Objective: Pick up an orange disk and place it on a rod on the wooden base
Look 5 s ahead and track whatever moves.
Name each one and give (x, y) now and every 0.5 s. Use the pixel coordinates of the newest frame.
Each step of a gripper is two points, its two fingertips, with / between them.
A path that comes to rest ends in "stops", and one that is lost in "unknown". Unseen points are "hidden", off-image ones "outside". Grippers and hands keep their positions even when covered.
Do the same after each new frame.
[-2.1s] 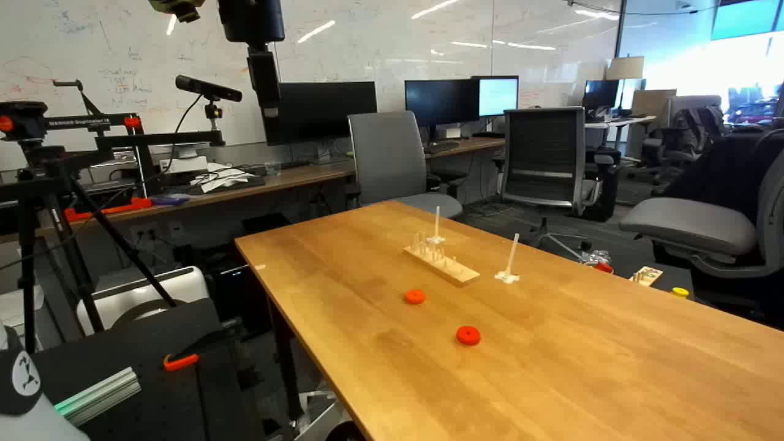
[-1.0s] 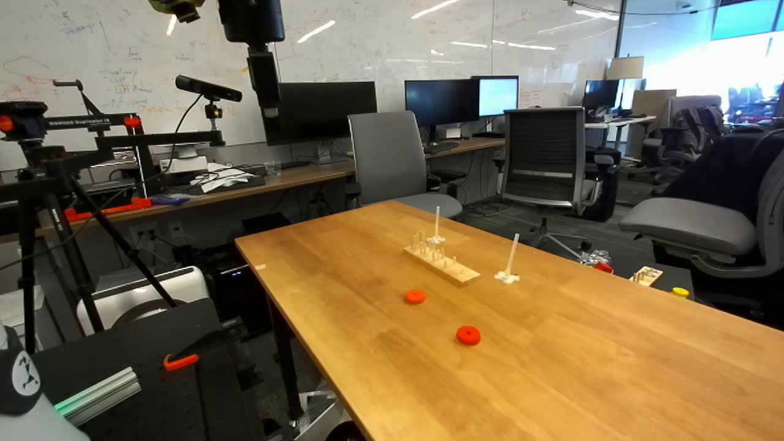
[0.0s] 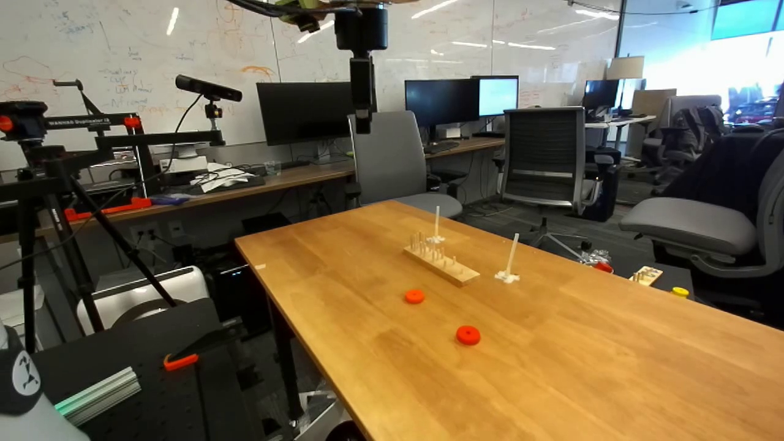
gripper: (364, 133)/(366, 122) (374, 159)/(374, 152) (399, 137)/(387, 144) (403, 125)/(388, 137) (419, 137)/(404, 150) (416, 169)/(397, 174) (413, 172)/(389, 176) (404, 196)/(383, 195) (408, 221)/(391, 211) (433, 255)/(416, 243) (433, 266)/(416, 253)

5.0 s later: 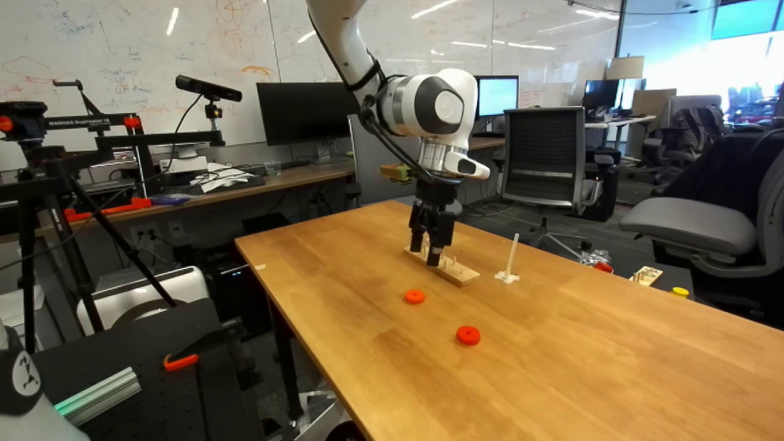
gripper: (433, 266)/(416, 253) (428, 283)/(412, 269) (428, 294)/(412, 279) (426, 304)/(410, 288) (420, 301)/(411, 291) (426, 312)/(408, 293) (428, 315)/(411, 292) (427, 321)/(408, 294) (428, 322)/(407, 294) (425, 314)/(404, 290) (421, 304)/(406, 287)

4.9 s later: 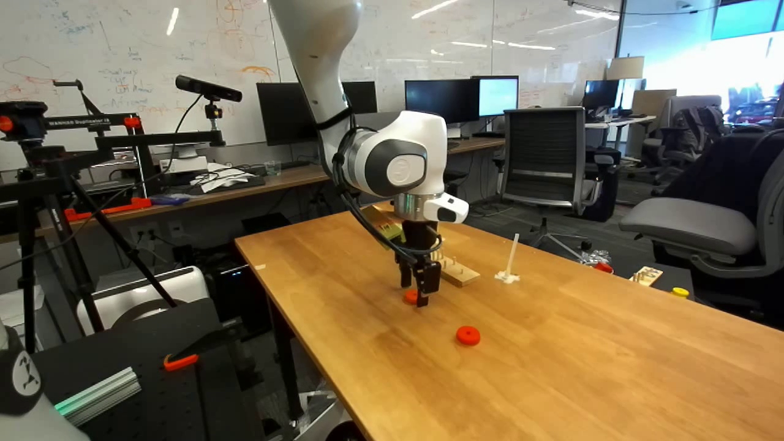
orange disk: (414, 296) (414, 295) (414, 288) (424, 271) (433, 254) (441, 242) (442, 253) stops
gripper: (422, 304)/(405, 286) (420, 301)/(411, 290) (419, 295)/(411, 284) (420, 260)/(414, 252) (432, 236)/(427, 230) (448, 250)/(444, 243) (447, 263)/(443, 256) stops

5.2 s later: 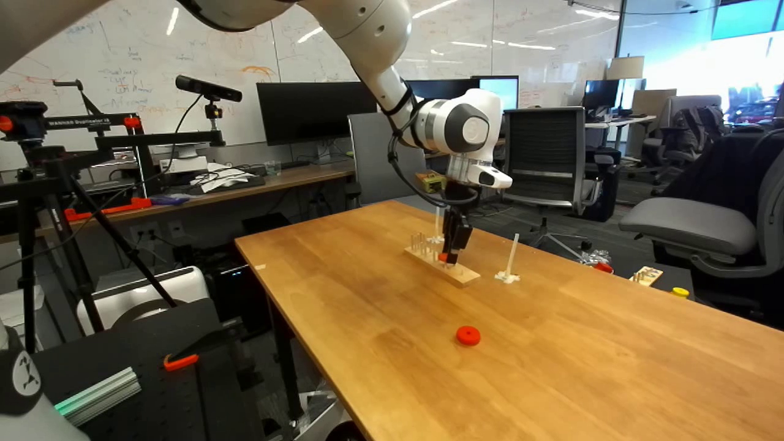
orange disk: (446, 257) (447, 258) (446, 260) (442, 262) (436, 266) (429, 270) (419, 272) (409, 273) (397, 263) (400, 263) (404, 267)
wooden base with rods: (442, 263) (443, 263) (442, 264) (439, 269) (434, 273) (430, 276) (425, 279) stops
gripper: (452, 263)/(448, 257) (453, 264)/(448, 258) (451, 265)/(447, 258) (448, 268)/(444, 262) (441, 273)/(437, 266) (434, 277)/(430, 269) (427, 279)/(423, 272) (413, 280)/(410, 272) (403, 269)/(399, 262) (405, 269)/(401, 261) (409, 274)/(405, 267)

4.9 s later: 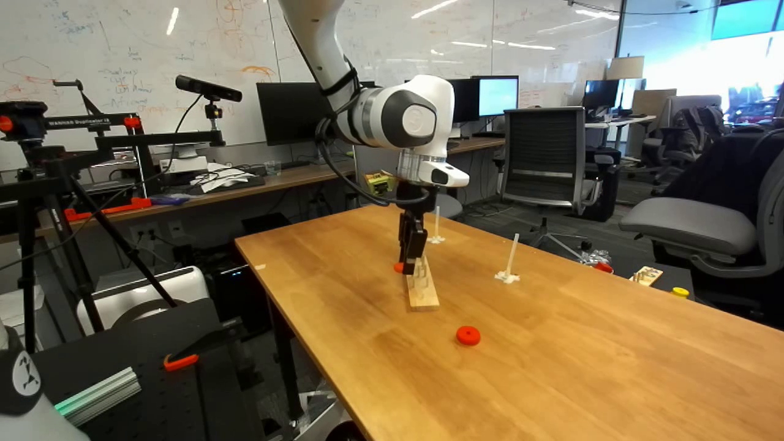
orange disk: (403, 267) (407, 270) (411, 273) (414, 276) (415, 277) (415, 277) (415, 278) (412, 280) (409, 282) (405, 285) (401, 290)
gripper: (408, 274)/(404, 266) (412, 277)/(409, 269) (417, 280)/(413, 272) (419, 282)/(415, 274) (419, 282)/(415, 275) (421, 284)/(417, 276) (419, 285)/(416, 277) (419, 285)/(415, 277) (417, 285)/(413, 277) (407, 292)/(404, 284) (406, 295)/(400, 283)

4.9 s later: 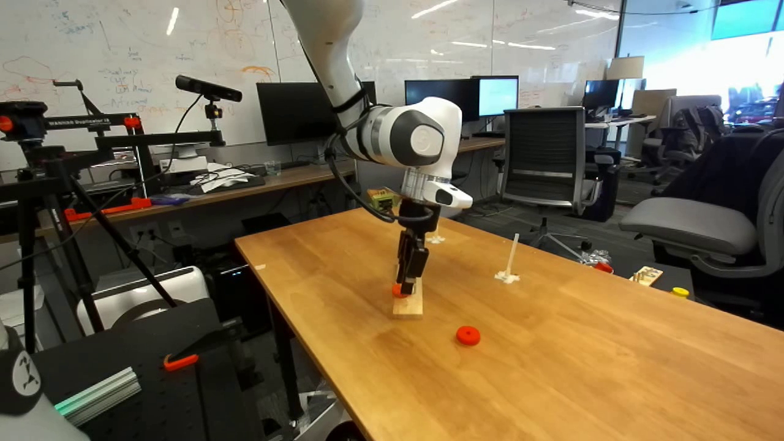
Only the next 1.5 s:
gripper: (406, 293)/(402, 284) (409, 288)/(400, 271) (411, 264)/(401, 247) (413, 246)/(402, 229)

